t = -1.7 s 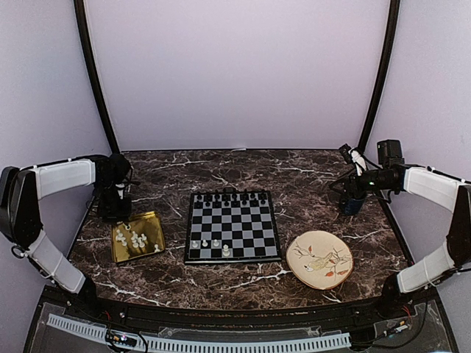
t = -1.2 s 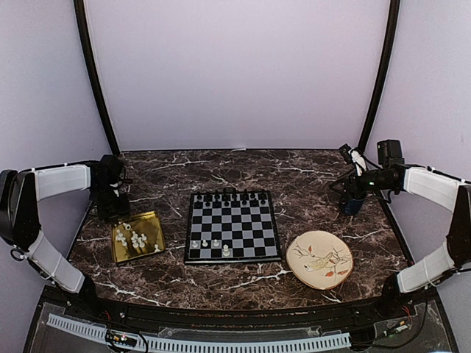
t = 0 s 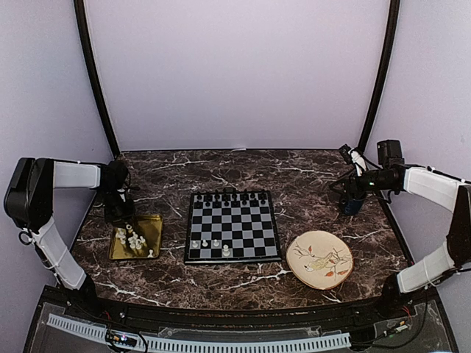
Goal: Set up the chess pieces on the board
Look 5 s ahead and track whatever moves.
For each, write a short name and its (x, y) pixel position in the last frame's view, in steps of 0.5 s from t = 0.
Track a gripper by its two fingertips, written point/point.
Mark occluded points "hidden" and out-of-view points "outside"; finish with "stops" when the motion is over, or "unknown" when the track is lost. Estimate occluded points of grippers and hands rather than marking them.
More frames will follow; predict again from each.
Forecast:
white chess bishop: (129, 228) (131, 227) (146, 227) (174, 210) (198, 203) (199, 207) (199, 210) (198, 211) (198, 212) (210, 215) (233, 226)
robot's left gripper: (127, 227)/(134, 225) (129, 226)/(134, 225) (145, 226)/(150, 227) (178, 212)/(182, 213) (199, 209)/(202, 210) (202, 210)/(204, 212) (201, 211)/(204, 213) (201, 212)/(203, 214) (199, 211)/(203, 214) (191, 202)/(199, 207) (173, 158)/(193, 162)
robot's right gripper: (331, 187)/(339, 180) (331, 187)/(339, 180) (330, 187)/(338, 180) (302, 177)/(309, 173) (242, 186)/(246, 189) (215, 189)/(219, 195) (202, 203)/(205, 208) (201, 206)/(202, 209) (201, 208)/(201, 209) (213, 212)/(213, 212) (237, 218)/(238, 217)

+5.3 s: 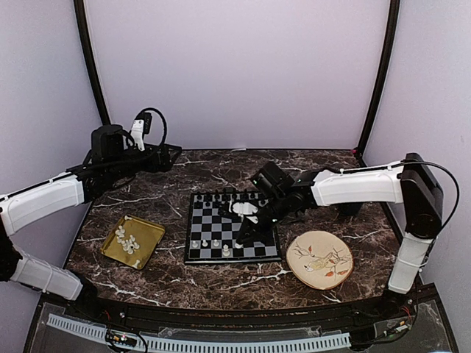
white chess bishop: (239, 243) (244, 251) (244, 252) hidden hidden hidden hidden hidden hidden hidden (249, 251)
robot's left gripper: (160, 148)/(182, 150) (164, 157)/(185, 160) (164, 158)/(185, 161) (163, 150)/(183, 152) (165, 151)/(183, 153) (167, 152)/(184, 154) (169, 154)/(185, 156) (171, 155)/(185, 157) (171, 156)/(186, 157) (168, 157)/(185, 157) (142, 151)/(166, 152)
robot's right gripper: (239, 241)/(239, 239) (243, 251)/(243, 249) (243, 250)/(243, 248) (246, 252)/(246, 249) (248, 252)/(248, 248) (248, 255)/(248, 247) (244, 254)/(244, 248) (245, 254)/(245, 249) (246, 252)/(246, 248) (241, 248)/(242, 240) (256, 196)/(258, 188)

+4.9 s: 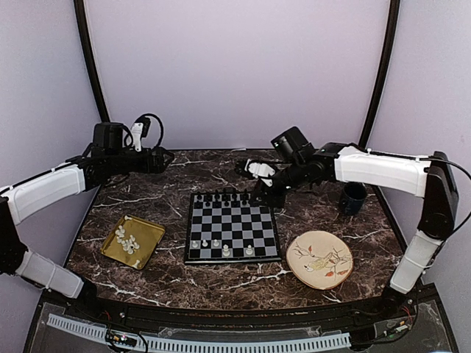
white chess rook: (121, 229) (121, 229) (121, 229) (121, 229) (121, 229) (126, 227) (138, 222) (152, 221) (178, 240) (191, 251) (192, 253)
robot's left gripper: (151, 155)/(173, 156) (123, 164)/(137, 164) (114, 213)/(126, 214) (114, 223)/(122, 222) (116, 225)/(125, 224) (118, 227)/(125, 226) (122, 228)/(125, 228) (153, 214)/(155, 214) (188, 236)/(190, 238) (191, 247)/(193, 249) (191, 251)/(192, 253)
robot's right gripper: (251, 203)/(253, 195) (274, 194)/(277, 187) (273, 197)/(275, 190) (273, 199)/(275, 191) (274, 201)/(276, 194) (274, 202)/(276, 195) (274, 203)/(276, 196) (273, 206)/(275, 198) (271, 208)/(273, 201) stops

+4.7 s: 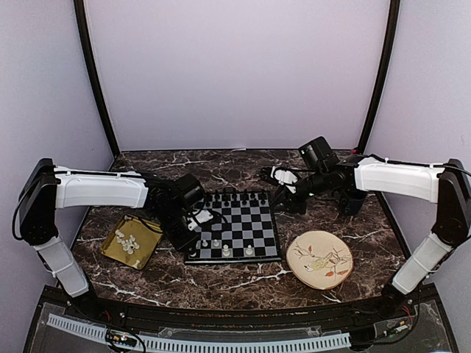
white chess pawn: (132, 238) (132, 238) (132, 238) (132, 238) (132, 238) (132, 238) (132, 238) (132, 238) (132, 238) (133, 239) (157, 227)
robot's left gripper: (191, 251)/(193, 253) (192, 251)/(193, 253) (192, 250)/(195, 254) (188, 240)/(194, 247) (134, 206)/(144, 209) (116, 219)/(126, 220) (120, 218)/(128, 218) (124, 224)/(131, 223) (130, 236)/(136, 236) (131, 238)/(135, 238) (150, 227)/(152, 227)
robot's right gripper: (270, 209)/(272, 201) (270, 209)/(272, 201) (270, 209)/(272, 201) (269, 211)/(270, 203) (266, 217)/(268, 209) (266, 217)/(268, 209) (266, 218)/(268, 210) (266, 221)/(267, 213) stops

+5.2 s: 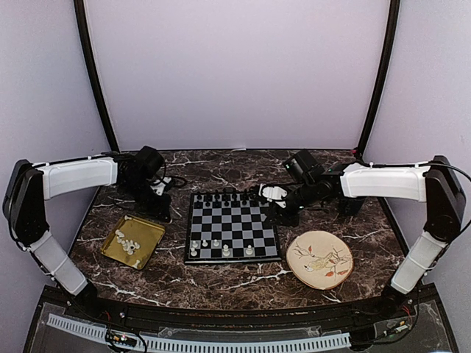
white chess pawn: (170, 220) (217, 227) (232, 233) (230, 240) (228, 244) stops
robot's left gripper: (168, 220)/(170, 221) (225, 221)/(226, 222) (232, 231)/(233, 233) (226, 239)/(227, 241) (227, 243)/(228, 244) (225, 240)/(229, 245) (227, 224)/(232, 230) (166, 197)/(173, 201) (128, 214)/(137, 216) (125, 211)/(138, 212) (125, 216)/(138, 217)
robot's right gripper: (265, 224)/(267, 216) (294, 187)/(298, 181) (310, 187)/(314, 181) stops

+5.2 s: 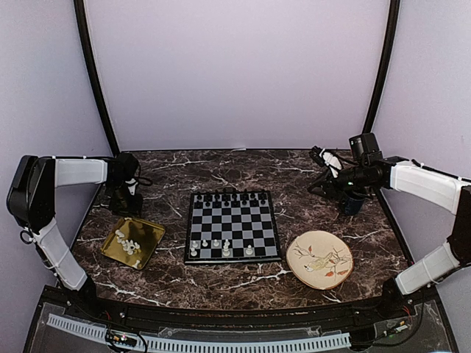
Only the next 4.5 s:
robot's left gripper: (126, 215)/(140, 216) (128, 216)/(142, 218) (131, 222)/(144, 222) (122, 214)/(131, 214) (124, 216)/(131, 216) (125, 217)/(131, 217) (124, 220)/(130, 220) (122, 218)/(130, 215) (123, 216)/(128, 212) (125, 216)/(130, 211)

